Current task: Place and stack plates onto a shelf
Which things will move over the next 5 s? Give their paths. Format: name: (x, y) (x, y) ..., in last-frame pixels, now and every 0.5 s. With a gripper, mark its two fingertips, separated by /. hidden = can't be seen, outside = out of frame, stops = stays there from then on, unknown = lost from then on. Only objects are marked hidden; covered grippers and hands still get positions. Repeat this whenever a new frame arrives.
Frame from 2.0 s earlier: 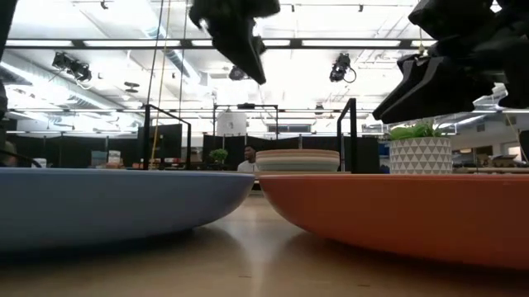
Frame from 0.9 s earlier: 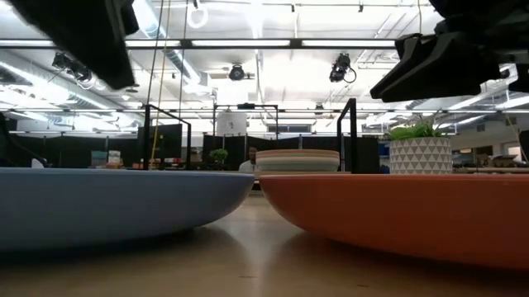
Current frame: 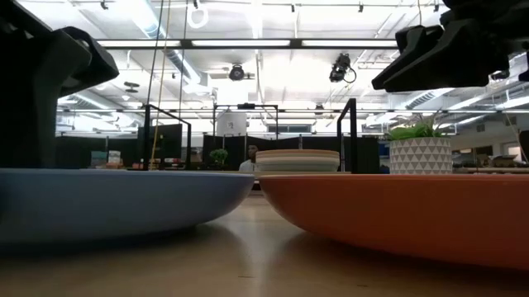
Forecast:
blue plate: (103, 205) (112, 197) (146, 146) (180, 95) (212, 75) (240, 86) (242, 110) (225, 134) (213, 143) (211, 144) (208, 147)
robot's left gripper: (39, 204)/outside (22, 193)/(18, 194) (143, 78)/(142, 77) (179, 75)/(179, 75) (207, 48)/(207, 48) (235, 79)/(235, 79) (247, 110)/(247, 110) (236, 119)/(236, 119) (217, 138)/(217, 138) (215, 139)/(215, 139) (212, 142)/(212, 143)
robot's right gripper: (385, 89)/(374, 87) (386, 87)/(375, 85) (387, 87)/(375, 85) (389, 87)/(377, 86) (391, 86)/(378, 86) (392, 87)/(379, 88) (393, 87)/(380, 88) (388, 91)/(376, 91) (367, 91)/(360, 90) (358, 96)/(353, 95) (346, 104)/(343, 103)

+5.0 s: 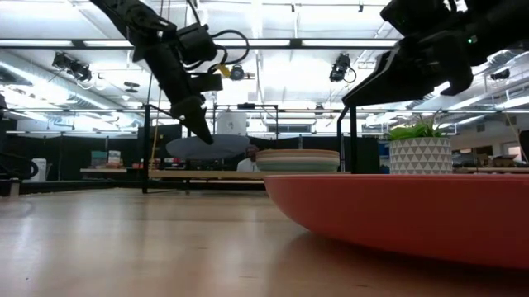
blue plate: (208, 147) (208, 148) (209, 153) (212, 156) (211, 161) stops
robot's left gripper: (212, 142)/(212, 143) (208, 144)/(208, 144) (204, 150)/(204, 150) (204, 151)/(204, 151) (205, 151)/(203, 152) (206, 135)/(202, 132) (115, 118)/(114, 107) (13, 96)/(11, 90) outside outside outside
robot's right gripper: (346, 104)/(343, 103) (343, 105)/(341, 104) (342, 102)/(339, 101) (342, 102)/(339, 101) (343, 103)/(340, 101) (346, 108)/(342, 105) (356, 134)/(347, 130) (365, 127)/(352, 124) (374, 124)/(359, 120) stops

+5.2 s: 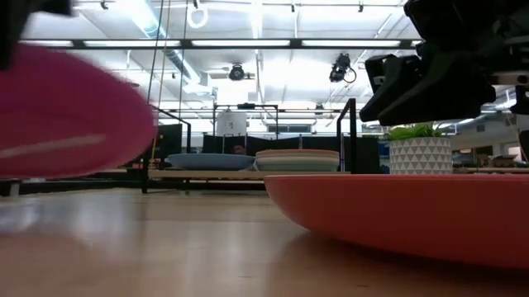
pink plate: (54, 114) (187, 101) (228, 110) (223, 134) (215, 149) (213, 154) stops
robot's left gripper: outside (168, 89)/(167, 89) (208, 101)/(208, 101) (220, 130)/(220, 130) (213, 147)/(212, 148) (213, 137)/(212, 139) (199, 134)/(198, 136) (192, 144)/(192, 148) (197, 141)/(196, 144) (237, 106)/(233, 106) (251, 106)/(250, 107)
robot's right gripper: (378, 122)/(361, 119) (381, 122)/(365, 119) (400, 137)/(382, 134) (418, 132)/(399, 128) (418, 132)/(399, 129) (419, 132)/(400, 128) (418, 127)/(398, 124) (423, 126)/(402, 124) (425, 126)/(404, 123) (429, 136)/(408, 133) (369, 62)/(362, 61)

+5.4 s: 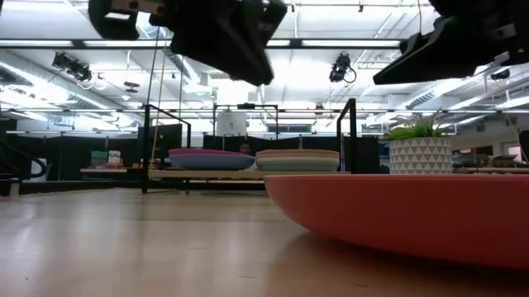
orange plate: (417, 216) (417, 216) (417, 216) (411, 204) (339, 156) (247, 134) (223, 130) (209, 139) (208, 144) (210, 147) (212, 151)
robot's left gripper: (261, 77)/(253, 78) (276, 148)/(242, 164) (278, 138)/(240, 154) (287, 177)/(246, 196) (218, 169)/(216, 169) (193, 124)/(192, 124) (208, 124)/(208, 124) (208, 133)/(208, 133) (212, 139)/(212, 138) (206, 131)/(204, 130) (218, 147)/(217, 148)
robot's right gripper: (380, 80)/(373, 82) (361, 93)/(358, 92) (345, 112)/(343, 109) (344, 121)/(343, 119) (346, 123)/(344, 121) (345, 118)/(345, 115) (347, 116)/(346, 113) (350, 115)/(349, 113) stops

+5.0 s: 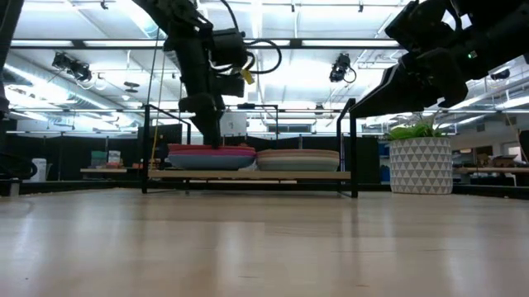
robot's left gripper: (218, 147)/(217, 148) (222, 123)/(221, 124) (231, 118)/(229, 116) (233, 130)/(228, 129) (223, 148)/(216, 148) (224, 147)/(216, 147) (235, 141)/(227, 143) (238, 139)/(230, 141) (239, 139)/(231, 141) (244, 139)/(236, 141) (252, 132)/(245, 135)
robot's right gripper: (351, 115)/(350, 113) (351, 115)/(350, 114) (355, 118)/(354, 118) (367, 128)/(362, 129) (419, 154)/(407, 155) outside outside outside outside outside outside

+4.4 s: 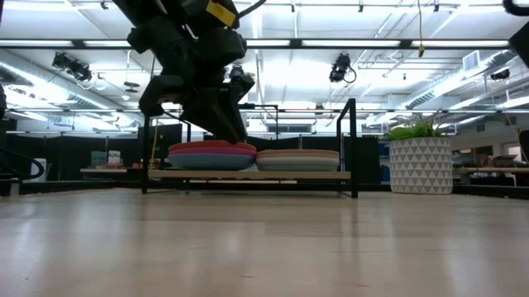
dark teal plate: hidden hidden hidden hidden hidden hidden (467, 143) (458, 138) (442, 127) (425, 114) (413, 115)
robot's left gripper: (243, 138)/(236, 141) (251, 133)/(244, 136) (248, 135)/(241, 138) (249, 135)/(242, 138) (253, 108)/(242, 110) (303, 126)/(286, 142) (323, 118)/(300, 151) (349, 117)/(334, 151) (348, 114)/(332, 148) (338, 126)/(330, 141) (326, 142)/(320, 151)
robot's right gripper: outside outside outside outside outside outside (474, 165)/(474, 165) (459, 164)/(459, 165) (442, 162)/(442, 163) (417, 157)/(417, 158) (393, 132)/(393, 136)

